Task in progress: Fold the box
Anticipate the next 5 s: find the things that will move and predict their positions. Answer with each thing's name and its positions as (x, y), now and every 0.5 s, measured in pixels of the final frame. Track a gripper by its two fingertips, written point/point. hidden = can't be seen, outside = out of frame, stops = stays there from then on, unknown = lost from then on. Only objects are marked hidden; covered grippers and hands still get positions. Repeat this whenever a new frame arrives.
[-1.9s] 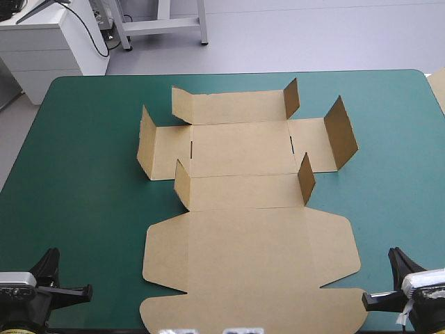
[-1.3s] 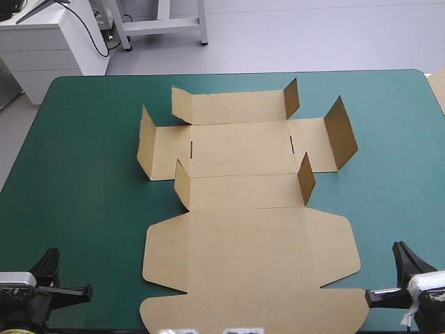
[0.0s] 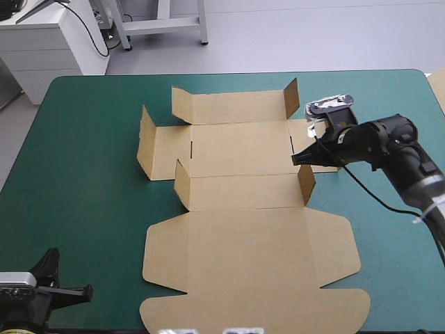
brown cardboard box: (250, 207) (250, 207) (250, 207) (250, 211) (257, 208) (261, 210) (252, 214) (245, 211) stops
left gripper: (51, 248)/(56, 248) (51, 248)/(56, 248) (51, 248)/(56, 248) (51, 248)/(56, 248) (51, 248)/(56, 248) (51, 248)/(56, 248) (51, 248)/(56, 248) (51, 248)/(56, 248) (48, 248)/(53, 248) (29, 245)/(34, 244) (17, 221)/(24, 221)
right gripper: (318, 141)/(343, 138) (297, 170)/(330, 161) (290, 183)/(327, 175) (297, 181)/(311, 178) (297, 161)/(300, 158) (283, 144)/(285, 141) (253, 147)/(253, 143) (239, 146)/(241, 139) (242, 140)/(254, 124) (274, 131)/(296, 117) (325, 156)/(351, 148)

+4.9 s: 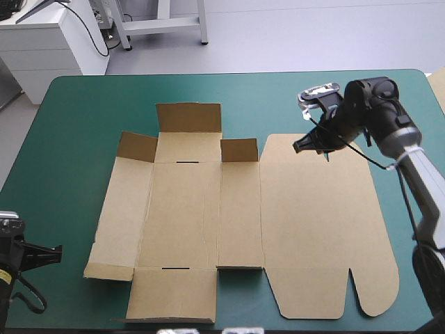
left gripper: (12, 223)/(17, 223) (43, 212)/(58, 210) (84, 199)/(99, 204) (99, 215)/(101, 211) (96, 210)/(100, 205) (101, 216)/(103, 210) (116, 220)/(119, 215) (119, 220)/(122, 216) (120, 219)/(124, 216) (122, 219)/(126, 216) (136, 159)/(137, 155)
right gripper: (316, 148)/(342, 138) (366, 199)/(397, 194) (388, 239)/(419, 234) (387, 247)/(418, 241) (387, 252)/(417, 245) (387, 252)/(417, 245) (387, 252)/(417, 245) (387, 252)/(417, 245) (387, 252)/(417, 245) (387, 252)/(417, 245) (386, 259)/(417, 251)

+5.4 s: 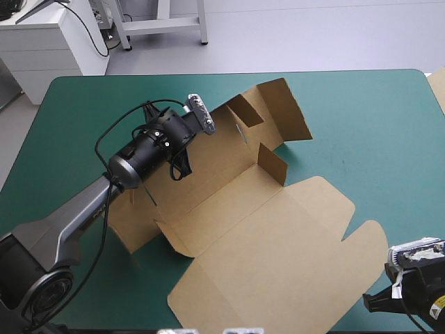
left gripper: (149, 106)/(146, 102) (176, 100)/(176, 95) (202, 121)/(202, 116) (222, 136)/(222, 130) (215, 132)/(215, 127) (212, 131)/(212, 126) stops
right gripper: (386, 264)/(416, 256) (384, 264)/(415, 256) (384, 264)/(415, 255) (380, 223)/(405, 217) (359, 144)/(373, 141) (342, 97)/(347, 94) (332, 90)/(332, 86) (328, 108)/(327, 104) (319, 138)/(318, 134) (315, 154)/(313, 150) (323, 147)/(308, 157)

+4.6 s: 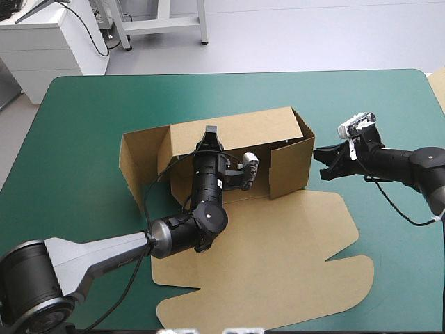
brown cardboard box: (246, 214) (246, 214) (246, 214) (245, 213) (248, 213) (255, 211) (263, 206) (265, 203) stops
left gripper: (211, 131)/(211, 125) (211, 131)/(211, 125) (211, 130)/(211, 125) (208, 128)/(208, 123) (210, 131)/(211, 121) (212, 136)/(213, 120) (218, 146)/(218, 127) (220, 150)/(221, 138) (187, 139)/(189, 131) (154, 129)/(157, 124) (122, 136)/(126, 132)
right gripper: (315, 156)/(313, 152) (326, 144)/(307, 159) (312, 153)/(295, 164) (297, 153)/(286, 159) (293, 149)/(285, 153) (296, 143)/(290, 146) (301, 135)/(296, 138) stops

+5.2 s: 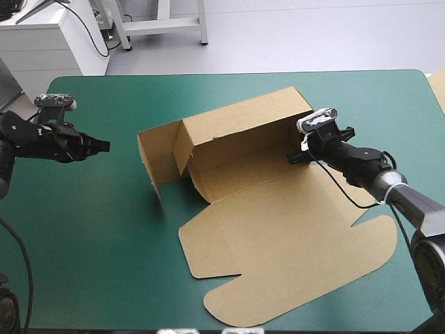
brown cardboard box: (268, 202) (262, 209) (267, 200) (269, 202) (271, 207) (273, 212) (274, 213) (275, 214) (284, 183) (253, 175) (276, 175)
left gripper: (108, 148)/(111, 145) (98, 164)/(101, 161) (101, 162)/(104, 159) (102, 161)/(104, 158) (102, 161)/(104, 158) (102, 161)/(104, 158) (102, 161)/(104, 157) (102, 160)/(104, 157) (101, 150)/(103, 147) (130, 153)/(132, 150) (169, 139)/(171, 136)
right gripper: (303, 133)/(298, 136) (291, 132)/(285, 134) (314, 125)/(309, 126) (318, 128)/(313, 130) (316, 135)/(311, 136) (314, 142)/(309, 143) (316, 146)/(310, 148) (318, 150)/(312, 152) (348, 120)/(342, 121) (318, 104)/(311, 103) (332, 104)/(326, 104)

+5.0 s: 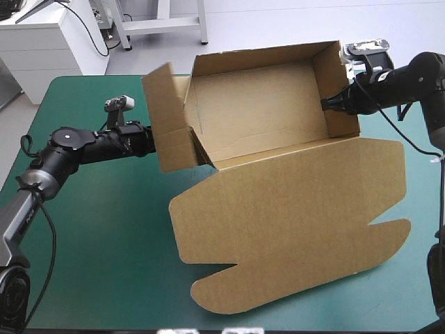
brown cardboard box: (277, 175) (288, 173) (294, 170) (294, 169) (290, 175) (293, 173) (292, 166) (292, 164) (288, 169) (272, 189) (250, 216)
left gripper: (171, 138)/(173, 135) (193, 134)/(195, 131) (207, 132)/(209, 127) (212, 131)/(216, 125) (208, 136)/(212, 126) (213, 134)/(221, 125) (211, 125)/(219, 118) (205, 119)/(213, 114) (202, 119)/(210, 116) (195, 135)/(201, 133) (181, 160)/(186, 158)
right gripper: (333, 104)/(327, 104) (338, 104)/(331, 104) (340, 103)/(333, 103) (338, 103)/(332, 103) (324, 99)/(318, 101) (316, 90)/(311, 92) (316, 85)/(311, 87) (319, 85)/(313, 88) (320, 93)/(314, 95) (316, 120)/(310, 122) (308, 159)/(302, 159)

